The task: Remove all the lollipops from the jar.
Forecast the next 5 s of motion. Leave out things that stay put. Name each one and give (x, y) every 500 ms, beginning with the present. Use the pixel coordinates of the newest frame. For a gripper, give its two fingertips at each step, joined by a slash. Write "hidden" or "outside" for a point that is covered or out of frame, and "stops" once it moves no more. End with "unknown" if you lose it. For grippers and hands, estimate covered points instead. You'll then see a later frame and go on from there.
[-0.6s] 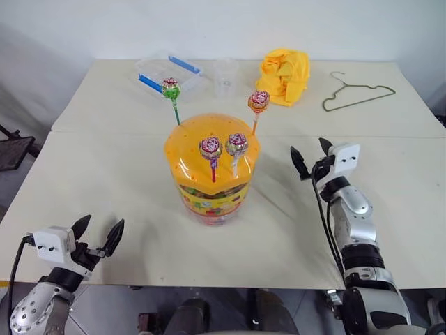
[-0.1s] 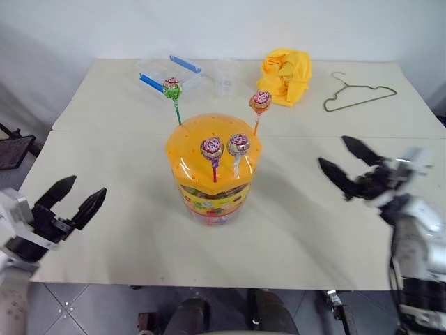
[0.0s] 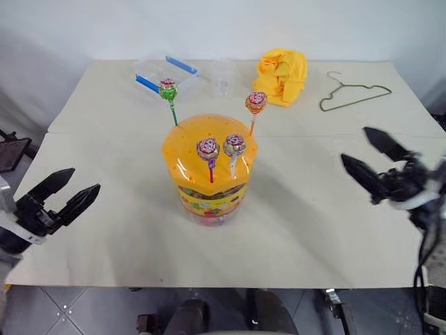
green lollipop: (173, 98) (176, 98) (179, 98) (164, 96) (86, 122) (69, 236) (72, 234) stops
orange lollipop: (259, 110) (261, 110) (264, 110) (262, 110) (250, 109) (262, 112) (262, 112) (260, 112) (254, 111) (271, 105) (337, 73)
silver lollipop with white stick: (236, 152) (239, 152) (243, 152) (247, 157) (236, 155) (247, 154) (245, 155) (243, 155) (238, 154) (242, 156) (245, 159)
purple lollipop: (212, 156) (215, 156) (218, 156) (221, 162) (212, 159) (224, 158) (222, 159) (220, 159) (216, 159) (219, 161) (222, 165)
left gripper: (75, 168)/(100, 185) (118, 140)/(136, 155) (162, 111)/(173, 125) (165, 102)/(170, 106) (89, 126)/(92, 129) (73, 232)/(78, 234) (91, 190)/(105, 206) (104, 144)/(120, 177) (106, 149)/(116, 181) (116, 150)/(122, 187) (123, 156)/(124, 200)
right gripper: (341, 154)/(364, 128) (332, 169)/(353, 130) (323, 184)/(342, 132) (316, 190)/(332, 132) (309, 197)/(320, 141) (302, 230)/(301, 179) (312, 217)/(312, 165) (317, 188)/(319, 137) (286, 129)/(297, 96) (255, 124)/(261, 107) (328, 80)/(331, 75)

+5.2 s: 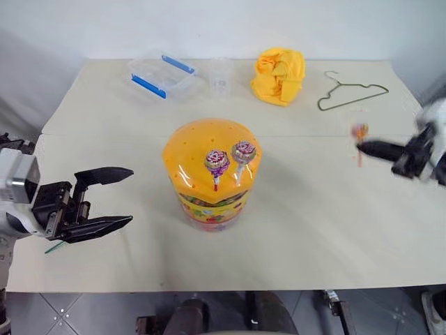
orange lollipop: (360, 142) (360, 207) (355, 214) (350, 214) (348, 213) (352, 215) (349, 213) stops
silver lollipop with white stick: (242, 159) (238, 158) (241, 158) (238, 158) (240, 146) (288, 111) (348, 164) (358, 186) (356, 195) hidden hidden
purple lollipop: (217, 167) (215, 163) (219, 164) (216, 164) (213, 163) (219, 163) (212, 163) (210, 163) (210, 163) (212, 161) (225, 150)
left gripper: (134, 172)/(132, 218) (141, 181)/(138, 226) (127, 169)/(127, 211) (121, 170)/(124, 210) (122, 167)/(126, 210) (131, 165)/(132, 213) (152, 188)/(148, 237) (139, 186)/(139, 233) (118, 178)/(123, 221) (107, 173)/(115, 214) (108, 170)/(117, 211)
right gripper: (356, 146)/(358, 143) (358, 211)/(367, 203) (299, 188)/(301, 162) (252, 183)/(253, 153) (238, 170)/(240, 154) (281, 135)/(285, 128) (351, 177)/(353, 174) (319, 194)/(317, 175) (262, 199)/(254, 159) (211, 197)/(203, 153) (213, 169)/(213, 158)

